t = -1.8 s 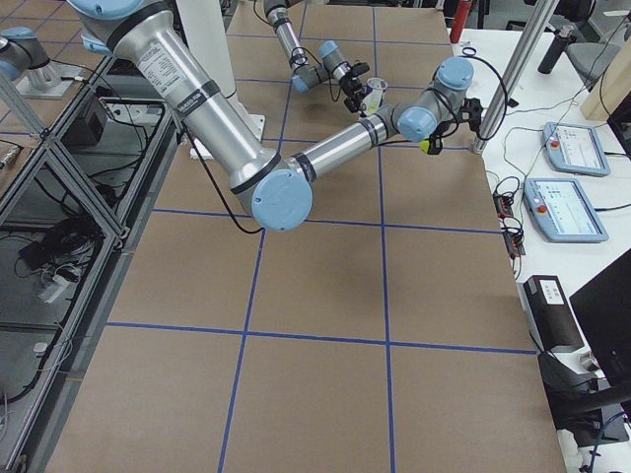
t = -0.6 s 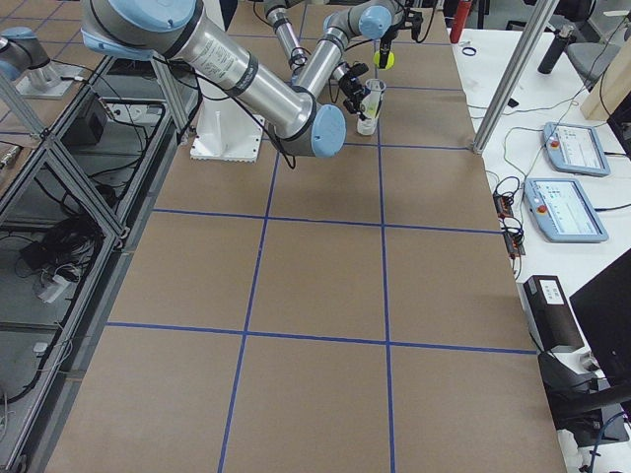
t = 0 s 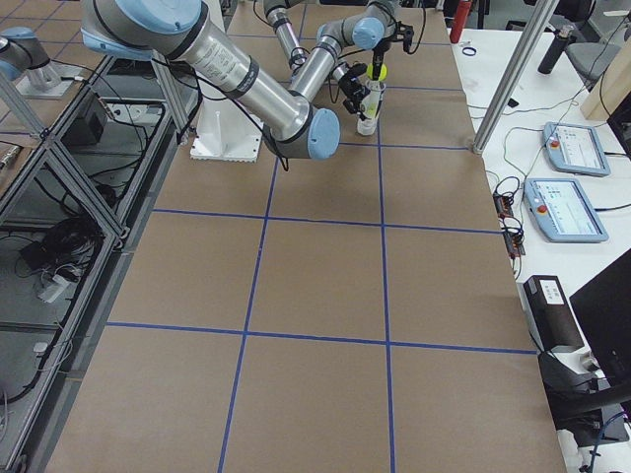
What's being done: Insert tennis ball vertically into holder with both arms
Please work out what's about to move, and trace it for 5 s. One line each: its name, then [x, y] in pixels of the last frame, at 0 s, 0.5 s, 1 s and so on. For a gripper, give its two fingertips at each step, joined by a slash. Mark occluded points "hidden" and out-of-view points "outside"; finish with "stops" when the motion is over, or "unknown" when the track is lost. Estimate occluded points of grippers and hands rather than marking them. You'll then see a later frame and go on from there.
yellow tennis ball: [377, 71] [376, 76] [376, 82] [376, 85] [376, 85] [374, 93] [371, 104] [368, 115] [367, 118] stops
robot's right gripper: [376, 66]/[375, 79] [374, 70]/[373, 84] [378, 66]/[376, 83] [380, 61]/[378, 80] [381, 71]/[381, 74] [376, 83]/[376, 83] [382, 74]/[381, 81] [392, 58]/[390, 79] [397, 56]/[394, 77] [400, 57]/[397, 78] [400, 60]/[397, 81]

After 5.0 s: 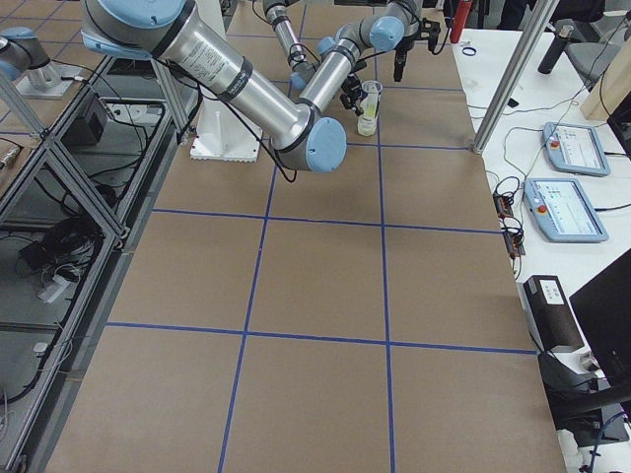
robot's left gripper: [375, 107]/[359, 115] [374, 106]/[359, 114] [372, 104]/[357, 112] [366, 106]/[350, 114] [352, 100]/[335, 106] [335, 85]/[318, 89] [349, 66]/[333, 72] [366, 46]/[355, 55] [374, 24]/[368, 34] outside/[368, 5] outside/[363, 1]
robot's right gripper: [400, 60]/[397, 81] [400, 61]/[397, 82] [400, 61]/[397, 82] [402, 63]/[399, 84] [403, 64]/[400, 85] [399, 81]/[398, 104] [403, 118]/[402, 143] [400, 178]/[404, 204] [393, 238]/[401, 267] [376, 281]/[386, 312] [373, 295]/[382, 327]

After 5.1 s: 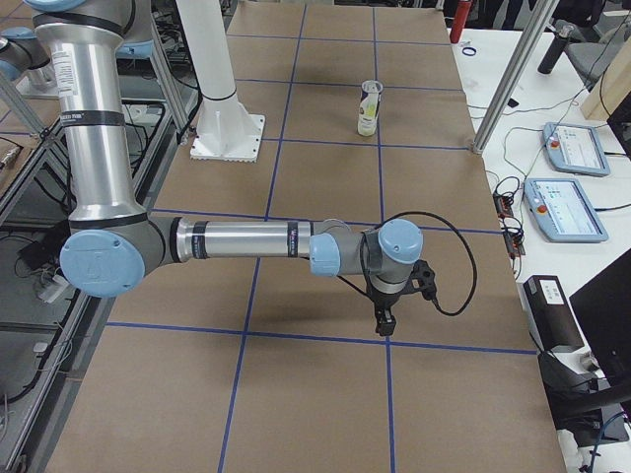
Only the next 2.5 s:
robot's right gripper: [371, 297]/[379, 330] [361, 299]/[366, 333] [358, 287]/[360, 322] [349, 295]/[350, 331] [344, 301]/[344, 337] [347, 299]/[347, 336]

